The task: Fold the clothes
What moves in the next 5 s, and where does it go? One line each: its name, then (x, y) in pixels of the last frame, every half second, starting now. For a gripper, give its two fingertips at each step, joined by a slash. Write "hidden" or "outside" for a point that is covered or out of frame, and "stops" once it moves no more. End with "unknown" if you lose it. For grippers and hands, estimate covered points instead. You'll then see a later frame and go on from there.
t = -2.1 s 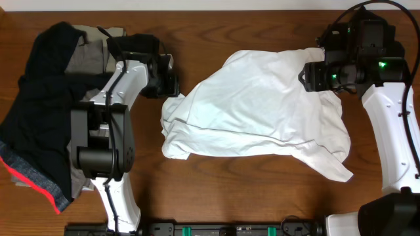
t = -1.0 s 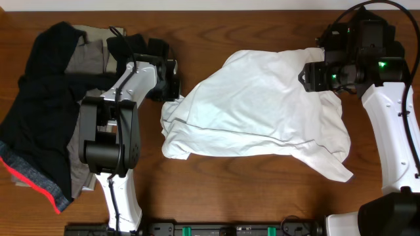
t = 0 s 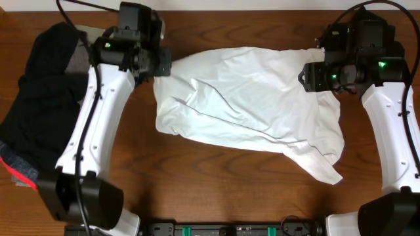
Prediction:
white t-shirt: (256, 105) (261, 107) (261, 108) (261, 108) (261, 108) (261, 108) (261, 108) (261, 108) (255, 106) (247, 103) (241, 99)
robot's left gripper: (163, 66)/(164, 66) (167, 111)/(168, 111) (164, 108)/(181, 109) (138, 102)/(155, 96) (146, 103)/(161, 96) (148, 111)/(163, 104) (155, 107)/(167, 101) (162, 103)/(164, 102) (156, 72)/(157, 71) (142, 27)/(142, 26) (141, 41)/(168, 36)

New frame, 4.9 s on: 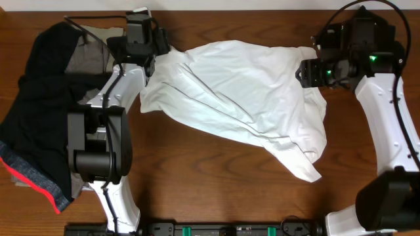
white t-shirt: (241, 99) (241, 99) (241, 99) (241, 99) (239, 100) (236, 101) stops
robot's left gripper: (144, 37)/(166, 33) (127, 71)/(158, 66) (142, 94)/(161, 91) (156, 107)/(157, 107) (145, 132)/(155, 130) (138, 115)/(163, 111) (141, 114)/(163, 113) (148, 113)/(154, 112) (144, 116)/(154, 115) (148, 116)/(149, 116) (141, 128)/(142, 128)
robot's right gripper: (296, 75)/(316, 73) (294, 73)/(315, 71) (293, 73)/(313, 71) (292, 73)/(313, 72) (292, 75)/(313, 73) (294, 84)/(314, 83) (294, 84)/(314, 83) (294, 82)/(315, 81) (293, 82)/(315, 81) (293, 82)/(315, 81) (296, 85)/(316, 85)

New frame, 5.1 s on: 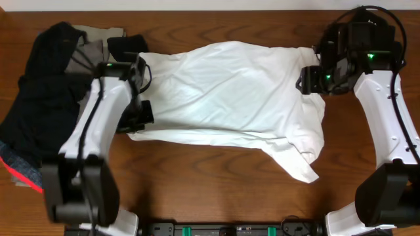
white t-shirt: (233, 102) (228, 107) (223, 112) (223, 112) (223, 112) (223, 112) (230, 110) (240, 107) stops
robot's left gripper: (138, 129)/(139, 129) (139, 150)/(140, 150) (128, 177)/(159, 168) (136, 144)/(166, 135) (131, 80)/(161, 74) (132, 83)/(162, 77) (132, 84)/(162, 78) (133, 75)/(162, 69) (143, 63)/(170, 61) (145, 58)/(163, 58) (149, 56)/(160, 56)
robot's right gripper: (297, 85)/(317, 86) (298, 97)/(318, 99) (298, 96)/(319, 99) (300, 66)/(322, 68) (298, 47)/(319, 46) (289, 53)/(306, 52) (294, 55)/(302, 55) (319, 56)/(324, 57) (305, 57)/(328, 60) (300, 59)/(323, 62) (295, 59)/(318, 61)

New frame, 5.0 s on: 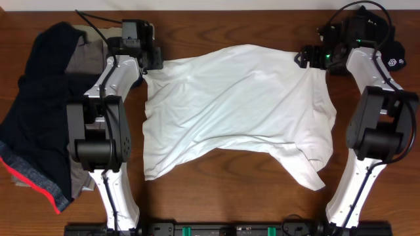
robot's left gripper: (149, 56)/(160, 56) (154, 63)/(154, 63) (143, 30)/(143, 30) (128, 54)/(156, 53) (114, 71)/(148, 67) (113, 103)/(148, 94) (125, 138)/(155, 126) (141, 166)/(168, 152) (152, 174)/(173, 164) (161, 168)/(161, 168) (164, 158)/(165, 158)
robot's right gripper: (295, 59)/(318, 61) (292, 58)/(315, 60) (291, 57)/(314, 59) (290, 62)/(314, 64) (295, 58)/(320, 62) (309, 82)/(346, 87) (298, 120)/(330, 131) (281, 152)/(312, 164) (278, 154)/(308, 165) (278, 155)/(308, 166) (286, 169)/(316, 183)

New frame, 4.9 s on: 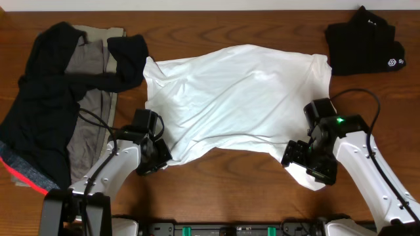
robot's left gripper: (164, 160)/(164, 160) (165, 153)/(166, 153) (165, 153)/(166, 153) (165, 153)/(165, 153) (165, 153)/(165, 153) (165, 153)/(165, 153) (165, 151)/(165, 151) (161, 145)/(161, 145) stops
robot's right gripper: (285, 166)/(315, 180) (287, 179)/(313, 193) (284, 145)/(307, 155) (285, 139)/(303, 144) (285, 140)/(296, 142) (289, 147)/(289, 147) (299, 127)/(299, 127) (310, 132)/(310, 132) (295, 129)/(305, 132) (289, 139)/(299, 142) (289, 140)/(295, 142)

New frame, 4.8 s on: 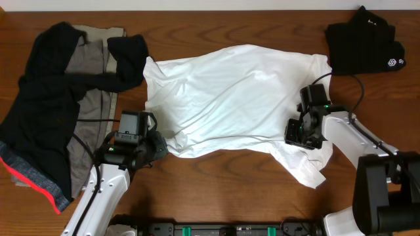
robot's left gripper: (160, 143)/(161, 143) (160, 143)/(161, 143) (160, 143)/(161, 143) (155, 138)/(156, 138) (147, 146)/(148, 146) (145, 137)/(145, 137) (151, 123)/(152, 123) (155, 121)/(156, 120) (144, 125)/(170, 118) (139, 92)/(170, 87) (140, 72)/(170, 70)
robot's right gripper: (287, 140)/(297, 143) (292, 141)/(292, 141) (297, 138)/(297, 138) (313, 138)/(313, 138) (323, 142)/(323, 142) (321, 123)/(321, 123) (311, 110)/(311, 110) (310, 105)/(310, 105) (299, 105)/(317, 108) (293, 84)/(320, 86) (296, 65)/(324, 65)

